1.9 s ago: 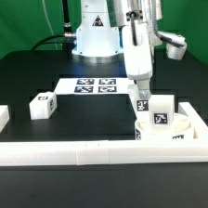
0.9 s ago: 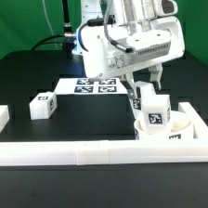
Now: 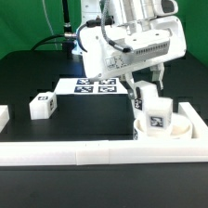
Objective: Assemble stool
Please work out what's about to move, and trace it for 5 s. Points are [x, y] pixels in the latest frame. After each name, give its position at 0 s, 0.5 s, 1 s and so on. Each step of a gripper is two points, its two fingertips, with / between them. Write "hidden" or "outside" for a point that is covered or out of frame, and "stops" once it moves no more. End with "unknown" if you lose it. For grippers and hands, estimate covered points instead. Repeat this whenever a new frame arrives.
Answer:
gripper: [154, 92]/[139, 97] [151, 67]/[124, 74] [145, 61]/[117, 66] [114, 65]/[88, 68] [87, 74]/[59, 77] [81, 78]/[63, 82] [75, 80]/[75, 83] [71, 80]/[89, 83] [64, 81]/[92, 82] [32, 85]/[68, 85] [17, 93]/[53, 93]

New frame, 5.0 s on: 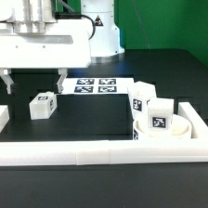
white stool leg: [43, 105] [43, 105] [43, 105] [43, 105] [43, 105] [43, 105] [43, 105] [43, 105] [43, 105] [45, 105] [47, 103]
gripper: [17, 93]/[53, 93] [22, 103]/[55, 100] [29, 106]/[61, 102] [26, 98]/[58, 94] [25, 97]/[57, 98] [21, 102]/[53, 103] [26, 99]/[56, 101] [26, 98]/[56, 100] [28, 99]/[59, 99] [29, 104]/[59, 105] [38, 106]/[53, 107]

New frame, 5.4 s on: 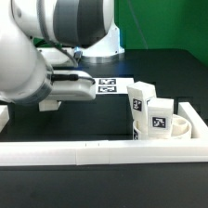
white stool leg: [143, 102] [143, 102] [143, 102] [143, 102] [143, 102] [143, 102] [145, 101] [148, 101] stops
white stool leg: [160, 119] [160, 119] [160, 119] [160, 119] [160, 119] [160, 119] [160, 118] [159, 116] [155, 115] stops
white stool leg: [52, 98] [56, 93] [64, 82] [72, 81] [81, 82] [103, 80] [126, 79] [151, 75] [185, 63] [180, 71] [185, 79]
gripper: [42, 98]/[58, 98] [47, 92]/[63, 93] [59, 81]/[76, 82] [63, 80]/[81, 81] [74, 74]/[93, 75] [80, 75]/[99, 76] [130, 71]/[150, 71] [147, 63]/[168, 63] [176, 53]/[198, 51] [170, 65]/[191, 64] [169, 67]/[190, 65]

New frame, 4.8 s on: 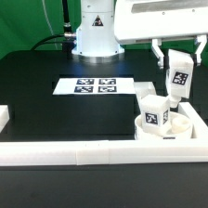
white stool leg: [179, 77] [193, 81] [191, 81] [188, 80] [191, 81] [181, 89] [188, 94] [190, 95] [188, 96] [186, 97] [186, 99]
gripper: [170, 67]/[191, 66] [185, 71]/[205, 69] [184, 74]/[205, 72] [177, 71]/[198, 68] [180, 72]/[201, 68] [168, 82]/[188, 78] [179, 86]/[199, 82] [179, 86]/[199, 82] [178, 87]/[198, 83] [176, 87]/[196, 83] [176, 90]/[195, 87]

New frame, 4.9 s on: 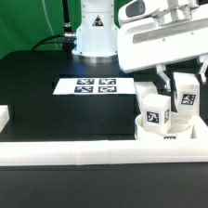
white stool leg: [186, 98] [184, 102] [181, 104] [177, 105] stops
gripper: [176, 89]/[196, 86] [174, 94]/[194, 90] [171, 95]/[195, 91] [169, 83]/outside [177, 74]/outside [178, 77]/outside [174, 79]/outside [176, 82]/outside [181, 87]/[204, 73] [184, 93]/[191, 80] [184, 94]/[182, 83]

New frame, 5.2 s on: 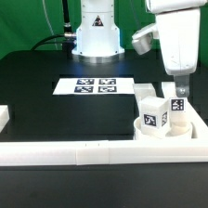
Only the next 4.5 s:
white stool leg: [154, 117] [154, 117] [154, 117] [154, 117] [149, 117] [146, 116] [147, 116] [151, 116] stops
white stool leg: [176, 105] [176, 105] [176, 105] [176, 105] [175, 106] [174, 106] [175, 105] [180, 105] [183, 105] [183, 105]
gripper: [183, 94]/[181, 83] [185, 90]/[185, 79] [185, 88]/[190, 76] [177, 98]/[183, 85] [176, 97]/[180, 89] [175, 96]/[179, 89] [171, 96]/[183, 90] [172, 93]/[192, 89] stops

